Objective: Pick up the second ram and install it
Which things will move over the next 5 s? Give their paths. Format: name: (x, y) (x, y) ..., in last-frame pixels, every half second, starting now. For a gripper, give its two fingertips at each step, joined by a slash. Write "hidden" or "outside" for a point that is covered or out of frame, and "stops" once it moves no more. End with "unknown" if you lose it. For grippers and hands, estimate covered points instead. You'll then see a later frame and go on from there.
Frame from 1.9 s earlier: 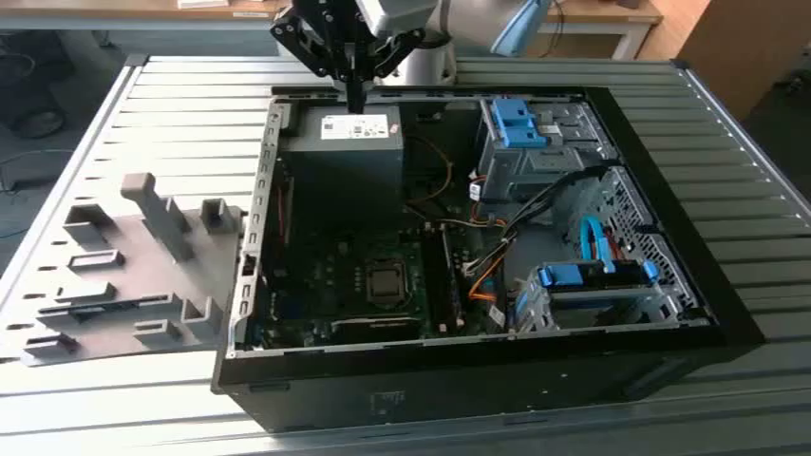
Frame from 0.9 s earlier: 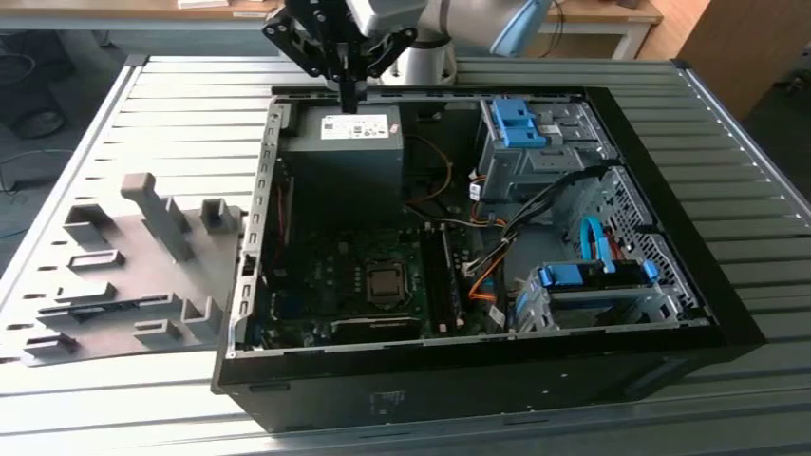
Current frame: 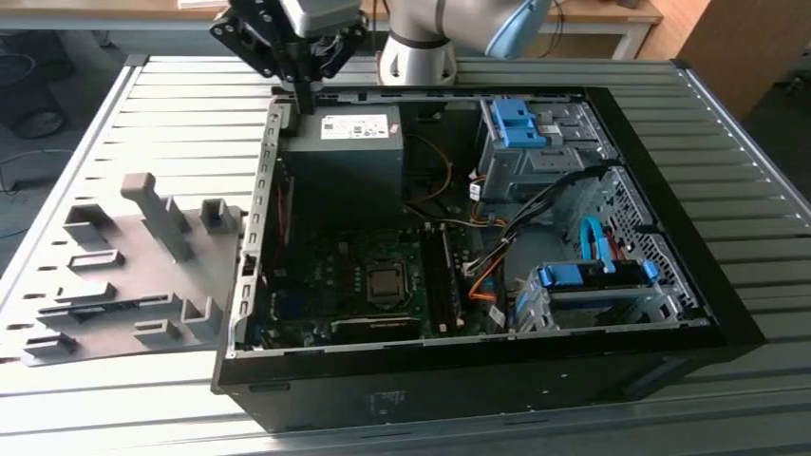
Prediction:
gripper: (311, 115)/(311, 115) (291, 116)/(290, 116) (276, 116)/(276, 116) (263, 117)/(262, 117) (249, 118)/(248, 118) (235, 119)/(235, 119) (223, 120)/(222, 120) (211, 120)/(211, 120) (200, 121)/(199, 121) (187, 122)/(187, 122) (176, 122)/(175, 122)

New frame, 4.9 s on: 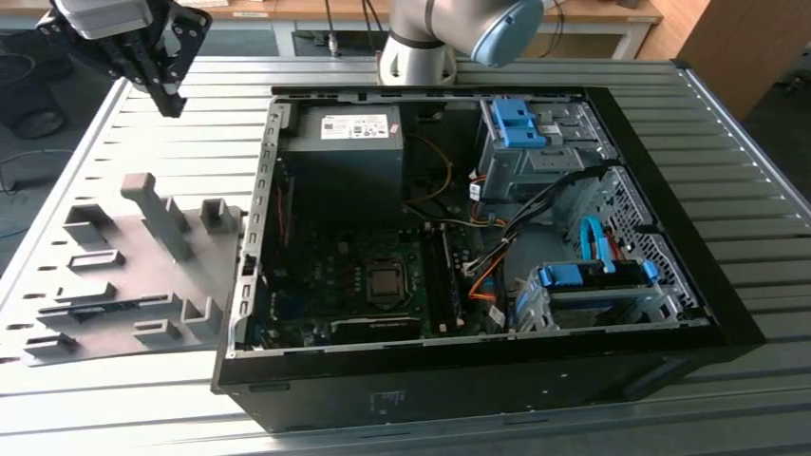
gripper: (178, 122)/(178, 122) (166, 123)/(166, 123) (151, 124)/(151, 124) (132, 125)/(131, 125) (114, 127)/(114, 127) (104, 137)/(104, 137) (94, 150)/(93, 150) (82, 165)/(82, 165) (75, 178)/(75, 178) (70, 184)/(70, 184) (67, 198)/(66, 198)

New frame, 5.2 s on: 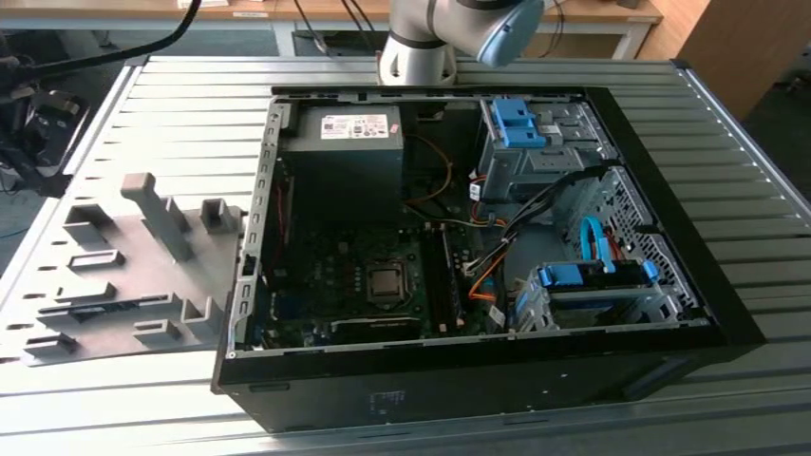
gripper: (66, 204)/(65, 204) (67, 219)/(66, 219) (70, 230)/(69, 230) (73, 240)/(72, 241) (74, 252)/(73, 252) (75, 264)/(74, 264) (75, 274)/(75, 274) (76, 283)/(75, 283) (77, 292)/(76, 292) (79, 301)/(78, 301) (81, 310)/(81, 310)

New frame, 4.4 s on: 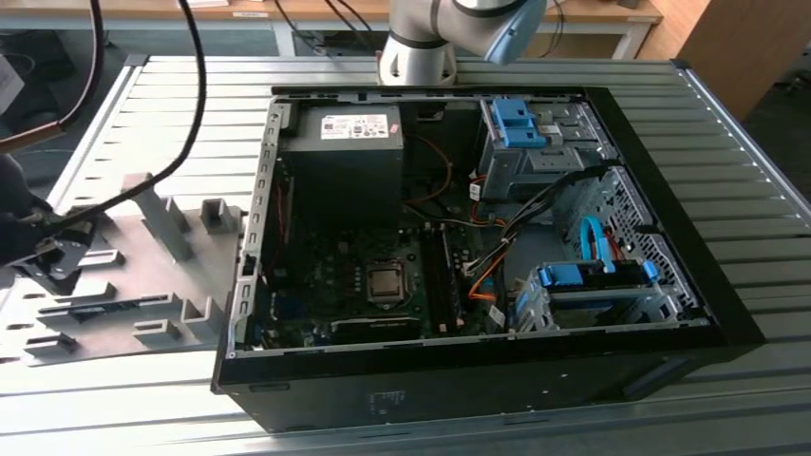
gripper: (79, 299)/(78, 299) (81, 308)/(80, 308) (83, 316)/(82, 316) (85, 323)/(84, 323) (88, 328)/(88, 328) (93, 332)/(93, 332) (97, 336)/(97, 336) (101, 334)/(101, 334) (101, 321)/(100, 321) (97, 314)/(96, 314) (97, 313)/(96, 313)

